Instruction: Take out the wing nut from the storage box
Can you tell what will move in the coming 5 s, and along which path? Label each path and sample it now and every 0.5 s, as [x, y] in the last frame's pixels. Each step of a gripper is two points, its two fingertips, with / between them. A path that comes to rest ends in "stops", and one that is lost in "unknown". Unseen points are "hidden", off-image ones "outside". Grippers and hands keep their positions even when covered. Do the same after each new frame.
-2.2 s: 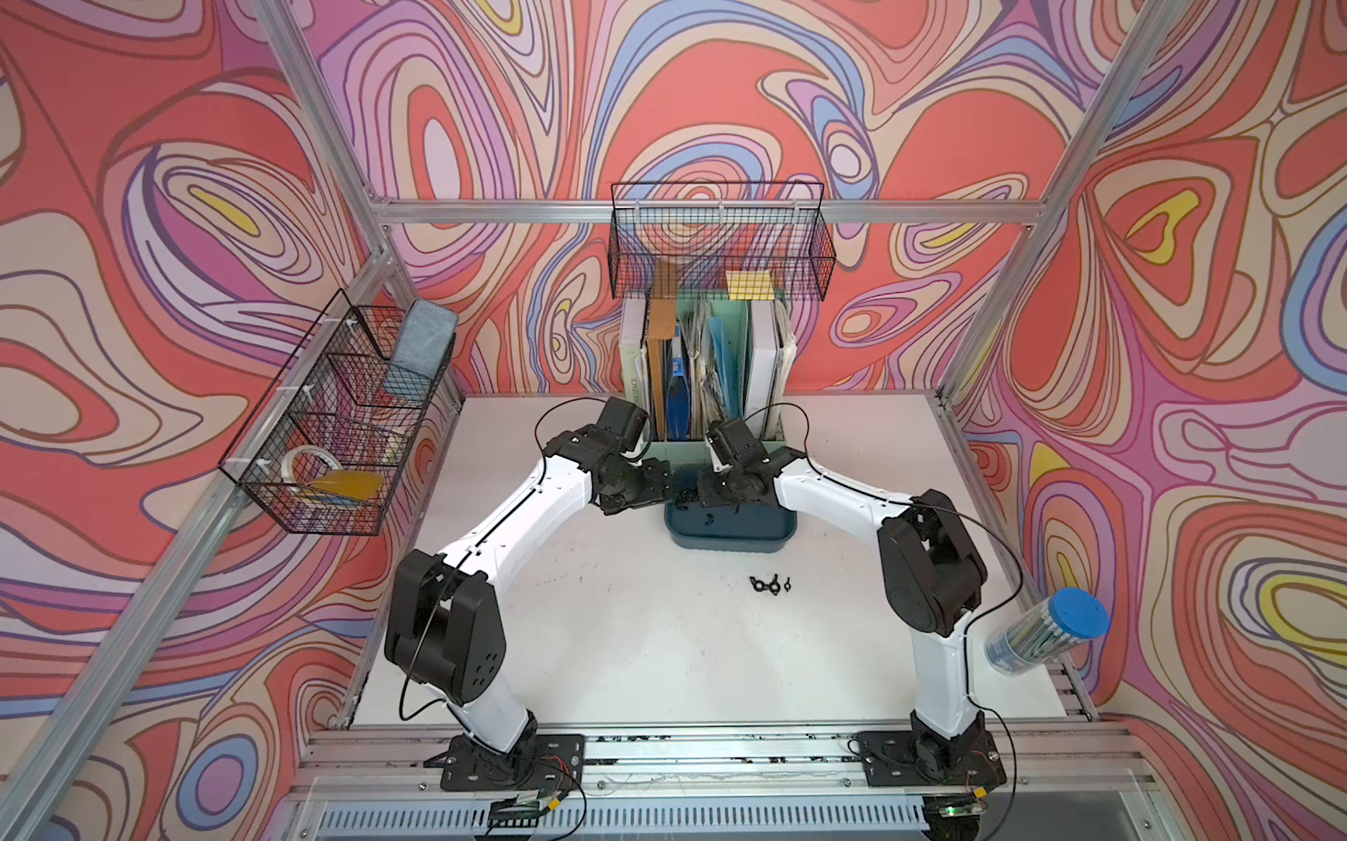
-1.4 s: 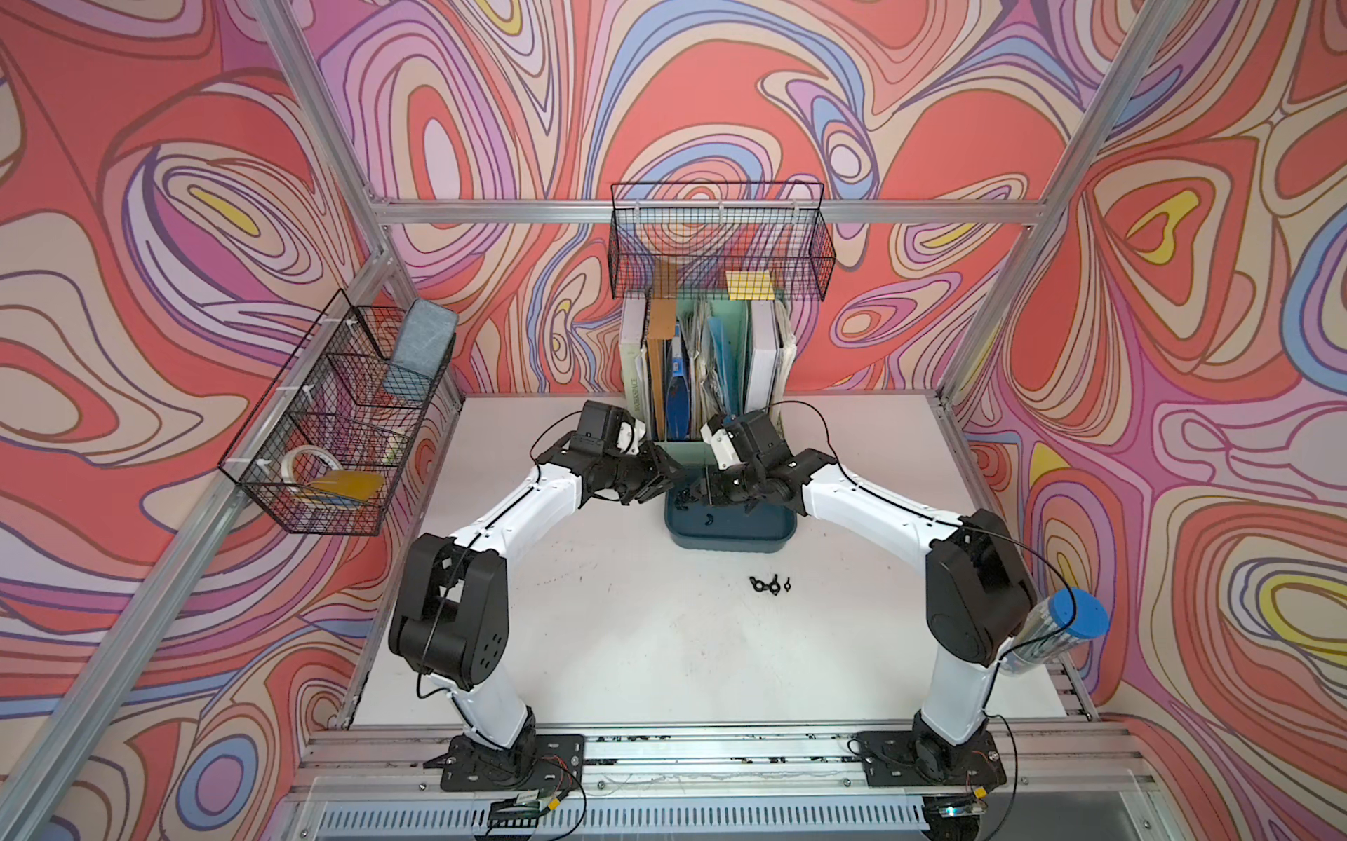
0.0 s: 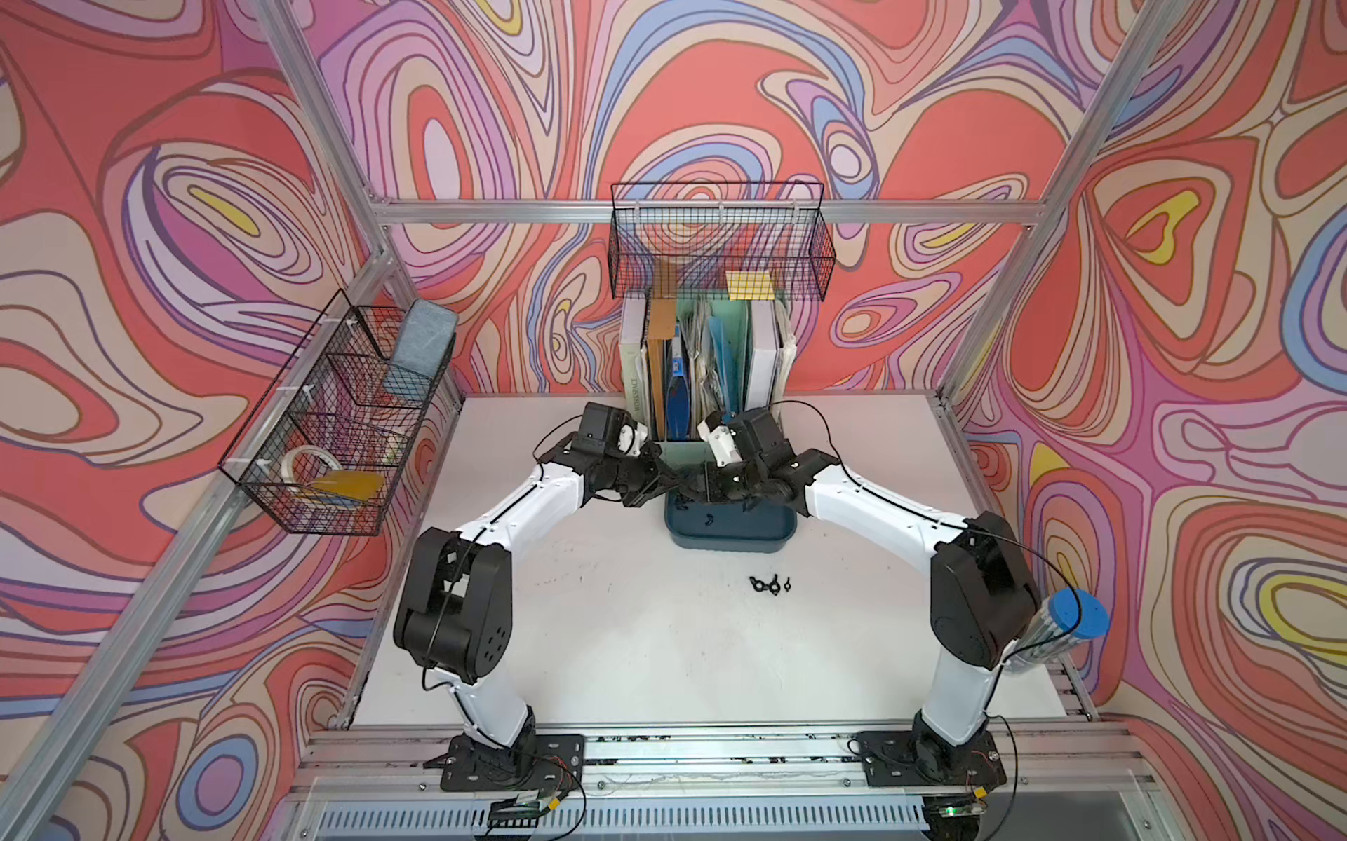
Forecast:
black wing nut: [688, 486] [681, 502] [704, 554] [725, 599] [736, 593] stops
robot's left gripper: [682, 482]/[684, 481] [680, 500]/[682, 499] [705, 543]/[707, 542] [727, 589]/[729, 589] [741, 581]/[743, 581] [740, 583]/[742, 583] [731, 581]/[749, 582] [698, 530]/[749, 528] [660, 504]/[712, 504] [692, 490]/[726, 495] [716, 488]/[730, 491]
robot's right gripper: [682, 488]/[691, 488] [695, 491]/[728, 490] [744, 512]/[792, 513] [792, 533]/[846, 539] [810, 540]/[866, 547] [810, 540]/[866, 547] [807, 540]/[862, 546] [785, 517]/[839, 522] [760, 497]/[811, 501] [762, 492]/[814, 497] [770, 491]/[823, 497]

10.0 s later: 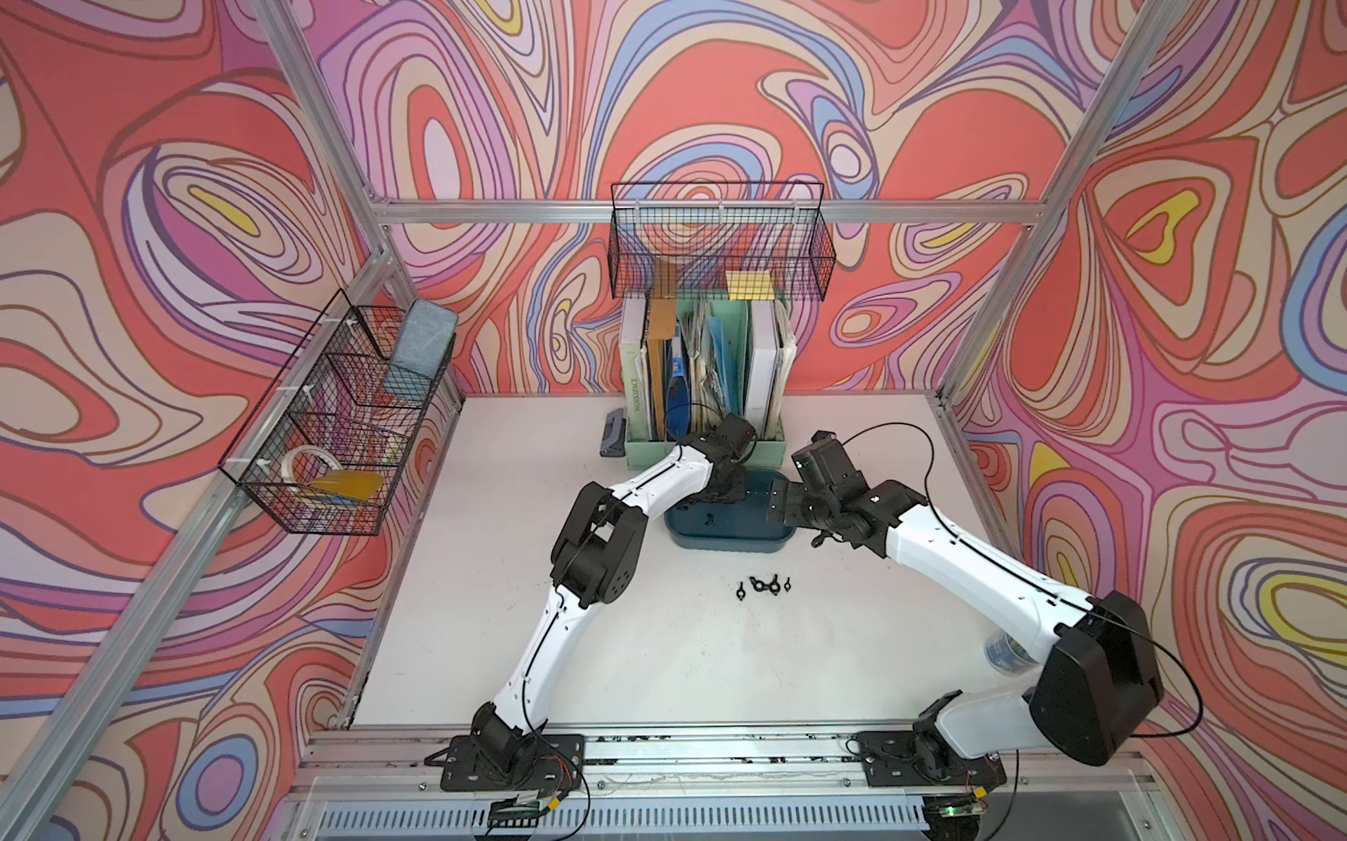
robot's right gripper: [772, 499]/[824, 506] [772, 499]/[824, 506] [771, 499]/[820, 507] [769, 483]/[790, 490] [758, 470]/[766, 475] [748, 480]/[753, 484] stops

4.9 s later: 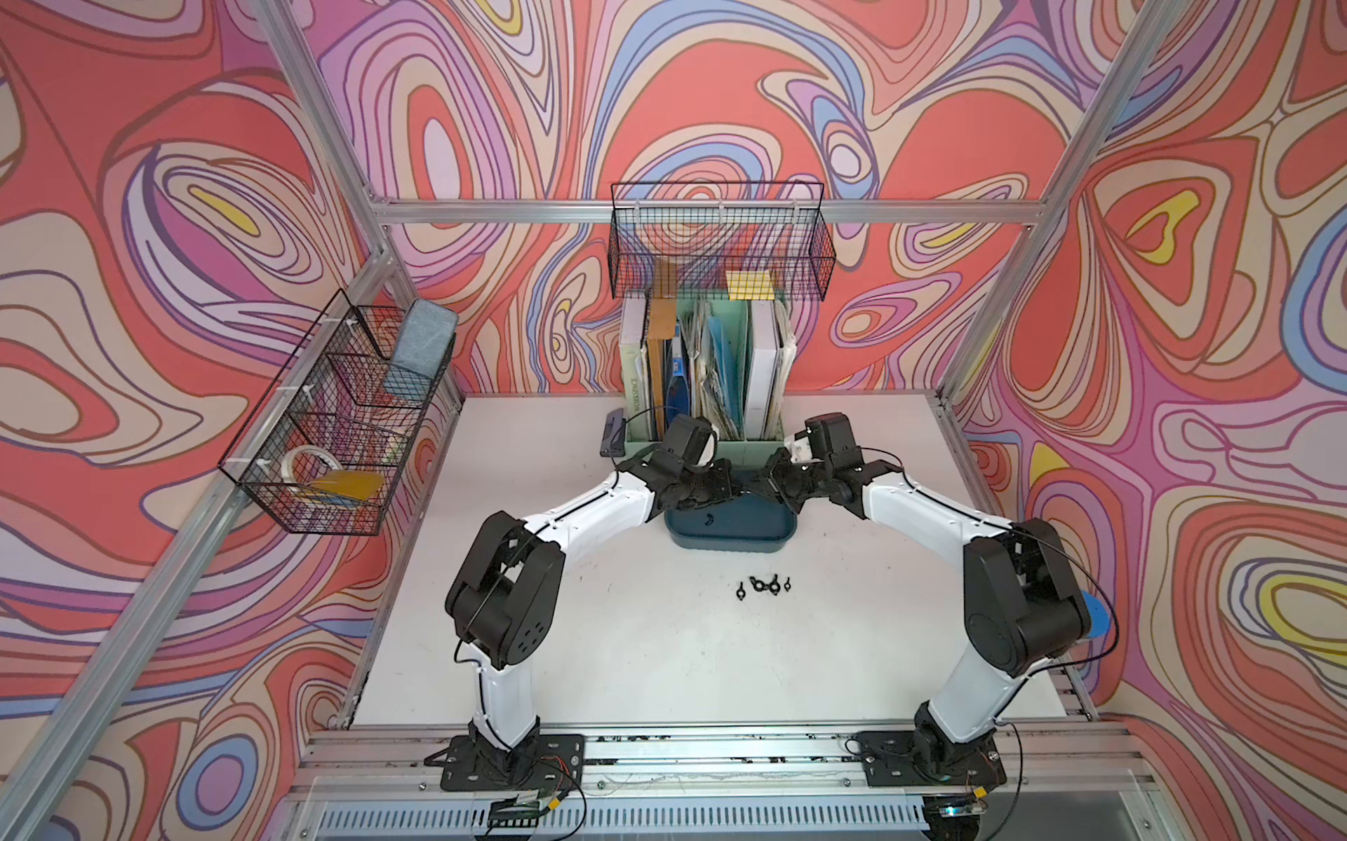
black wing nut: [751, 486] [760, 486] [794, 496] [812, 512] [788, 503] [748, 497] [711, 498] [699, 497] [707, 500] [731, 507] [736, 508]
robot's left gripper: [737, 490]/[744, 488] [727, 490]/[750, 484] [701, 474]/[743, 463] [679, 481]/[723, 471] [668, 486]/[714, 478] [628, 488]/[675, 476] [620, 481]/[668, 470] [619, 483]/[667, 472] [623, 486]/[670, 475] [629, 489]/[676, 476] [634, 490]/[677, 478]
robot's right gripper: [742, 484]/[743, 484] [749, 488]/[749, 488] [787, 496]/[787, 496] [815, 515]/[816, 515] [795, 498]/[806, 503] [735, 494]/[747, 496] [703, 494]/[715, 495] [699, 491]/[706, 491] [704, 497]/[709, 497] [729, 504]/[743, 506] [733, 504]/[750, 505]

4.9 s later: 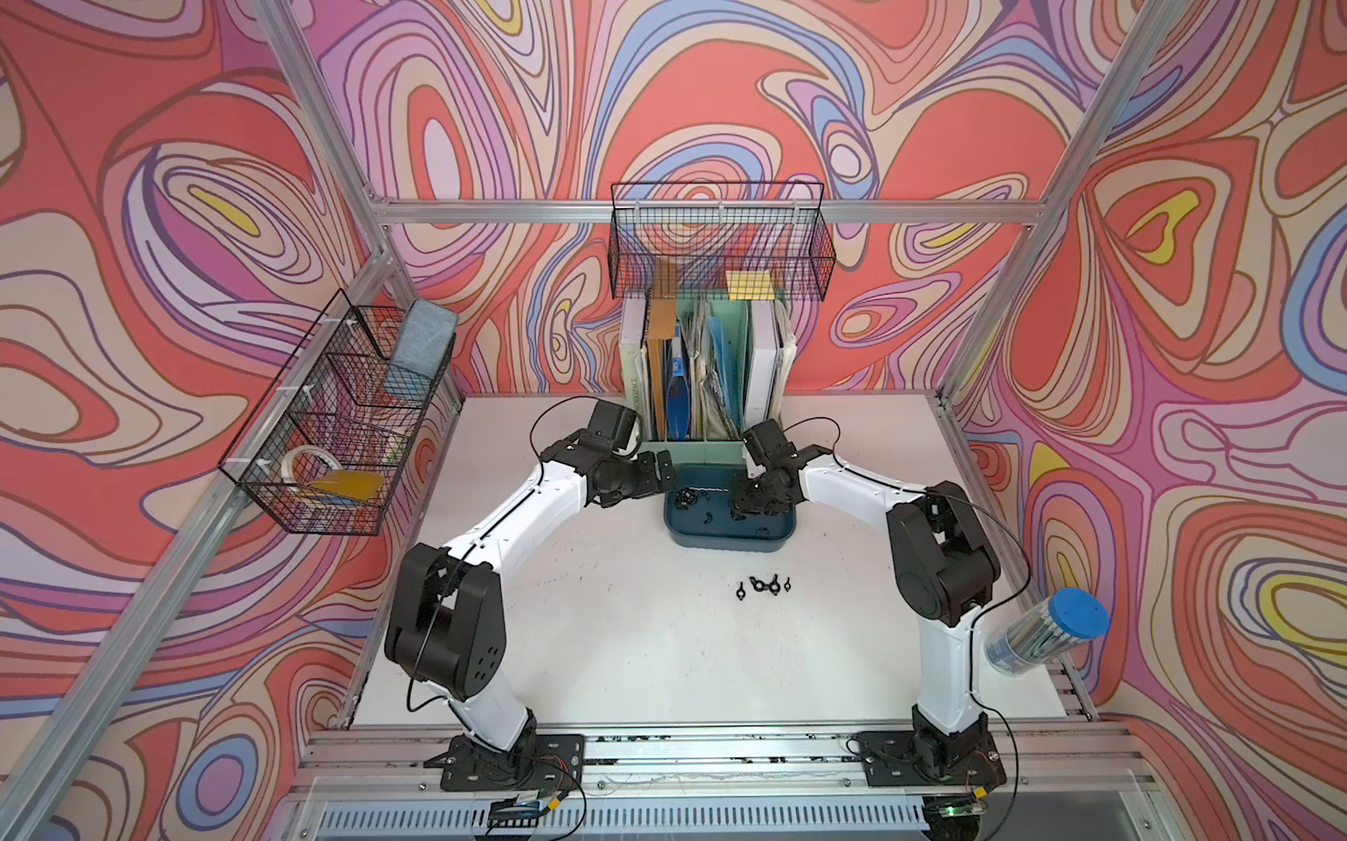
black wing nut: [735, 509] [746, 507] [749, 507] [751, 507] [751, 504] [747, 501] [747, 493] [746, 486] [721, 488] [710, 488] [706, 488]
robot's left gripper: [632, 491]/[677, 478] [638, 494]/[678, 483] [638, 495]/[678, 484] [637, 495]/[678, 484] [638, 492]/[679, 482] [636, 492]/[681, 481] [638, 493]/[683, 481] [664, 487]/[693, 473] [694, 495]/[706, 485] [698, 488]/[708, 479] [702, 485]/[709, 479]
robot's right gripper: [732, 504]/[748, 505] [752, 505]/[765, 507] [746, 505]/[756, 508] [752, 512]/[762, 516] [750, 509]/[758, 513] [752, 510]/[755, 511] [754, 509]/[755, 510] [748, 481]/[749, 481] [717, 481]/[718, 481] stops

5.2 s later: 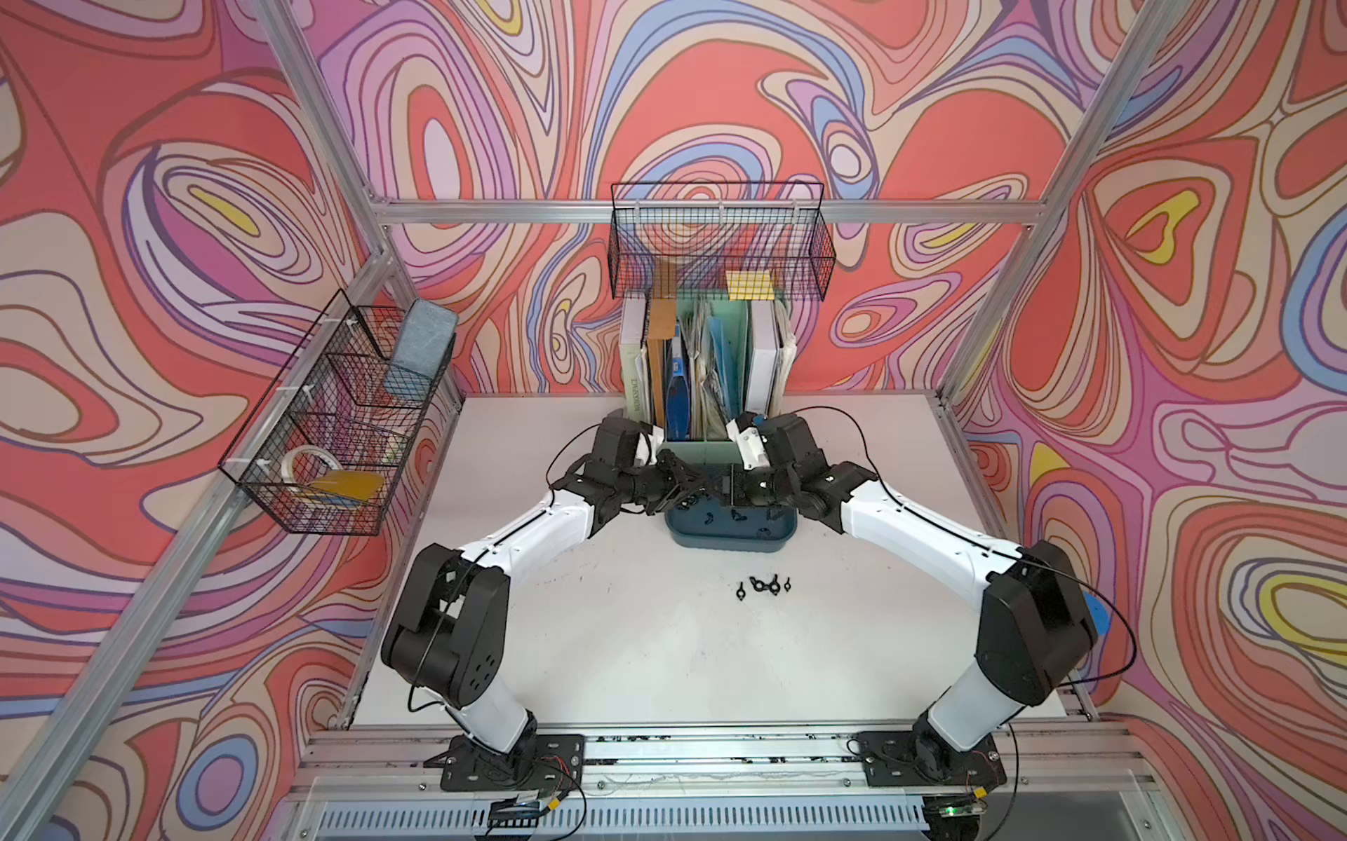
black wing nut: [705, 488] [702, 488] [697, 504] [707, 561] [720, 597] stops
robot's left gripper: [703, 485]/[708, 479] [705, 482]/[706, 481] [693, 496]/[694, 495] [704, 561]/[705, 560] [729, 595]/[731, 596] [727, 590]/[729, 590] [718, 590]/[732, 591] [677, 523]/[731, 523] [620, 493]/[673, 488] [594, 493]/[646, 483] [599, 496]/[651, 487]
robot's right gripper: [708, 488]/[709, 488] [708, 488]/[708, 488] [711, 491]/[734, 493] [747, 507]/[795, 511] [783, 524]/[834, 529] [788, 529]/[840, 535] [783, 531]/[835, 536] [761, 505]/[811, 509] [731, 488]/[765, 491] [713, 498]/[727, 497] [707, 499]/[717, 497]

